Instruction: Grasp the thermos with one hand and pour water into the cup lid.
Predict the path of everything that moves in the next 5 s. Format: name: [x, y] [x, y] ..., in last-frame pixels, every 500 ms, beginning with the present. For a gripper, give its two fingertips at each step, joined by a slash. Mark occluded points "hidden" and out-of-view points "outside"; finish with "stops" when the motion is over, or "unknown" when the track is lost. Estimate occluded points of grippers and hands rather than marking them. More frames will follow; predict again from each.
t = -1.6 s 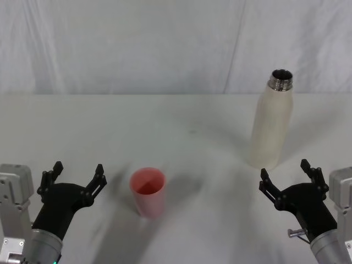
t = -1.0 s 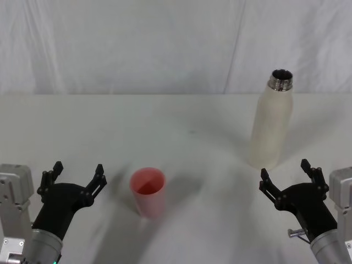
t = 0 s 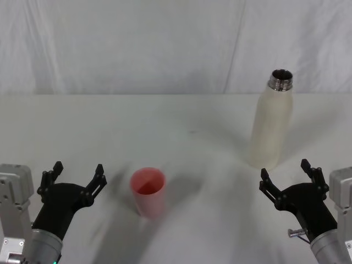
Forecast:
robot's right gripper: [264, 168]/[301, 160] [264, 168]/[301, 160] [264, 168]/[301, 160] [264, 168]/[302, 160] [263, 159]/[300, 152] [270, 140]/[306, 133] [266, 135]/[300, 127] [265, 134]/[298, 129] [260, 140]/[292, 134] [257, 142]/[288, 136] [256, 138]/[287, 132]

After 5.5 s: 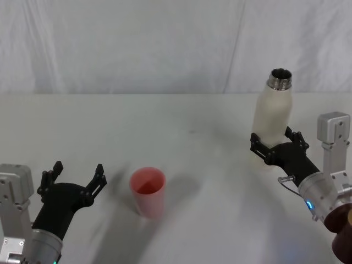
cream thermos with steel neck: [271, 121] [270, 121] [270, 121] [270, 121] [270, 121] [270, 120] [271, 112] [276, 103] [278, 110] [274, 123] [267, 131]
robot's right gripper: [252, 133]/[283, 127] [248, 130]/[278, 125] [246, 128]/[276, 123] [248, 128]/[276, 123] [248, 128]/[276, 123] [248, 128]/[276, 123] [249, 119]/[278, 112] [255, 111]/[286, 100] [257, 124]/[287, 108] [254, 139]/[284, 119] [254, 152]/[284, 129]

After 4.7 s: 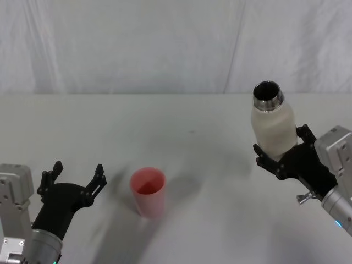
cream thermos with steel neck: [274, 128] [263, 134] [248, 138] [231, 141] [217, 144] [209, 144] [214, 143] [218, 145] [215, 147] [210, 146] [206, 144]
robot's right gripper: [255, 143]/[286, 123] [252, 154]/[281, 130] [239, 151]/[265, 124] [226, 156]/[248, 126] [215, 157]/[234, 127] [209, 156]/[224, 125] [214, 153]/[228, 122] [219, 154]/[231, 124] [215, 156]/[225, 125] [210, 153]/[219, 123] [206, 152]/[214, 121]

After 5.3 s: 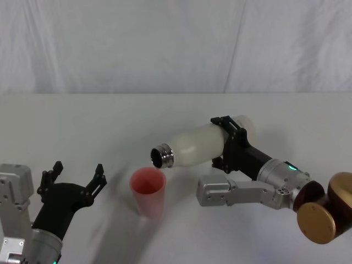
cream thermos with steel neck: [205, 143] [201, 143] [198, 142] [196, 142] [198, 141] [198, 140] stops
robot's right gripper: [205, 150]/[212, 119] [203, 147]/[208, 116] [200, 147]/[205, 116] [198, 149]/[202, 119] [200, 147]/[203, 118] [200, 145]/[203, 116] stops

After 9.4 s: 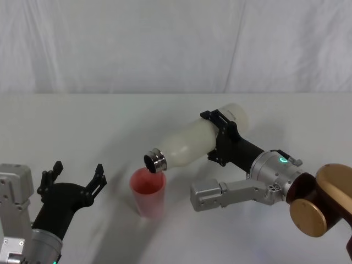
cream thermos with steel neck: [197, 138] [197, 138] [196, 139] [198, 136] [213, 121] [233, 107] [267, 103] [288, 113] [295, 115] [289, 111] [297, 107]
robot's right gripper: [200, 143]/[202, 114] [199, 143]/[201, 114] [198, 145]/[201, 115] [196, 145]/[204, 114] [198, 137]/[215, 106] [221, 121]/[247, 96] [248, 118]/[277, 102] [265, 126]/[296, 115] [271, 122]/[301, 115] [266, 119]/[295, 112] [276, 113]/[305, 108]

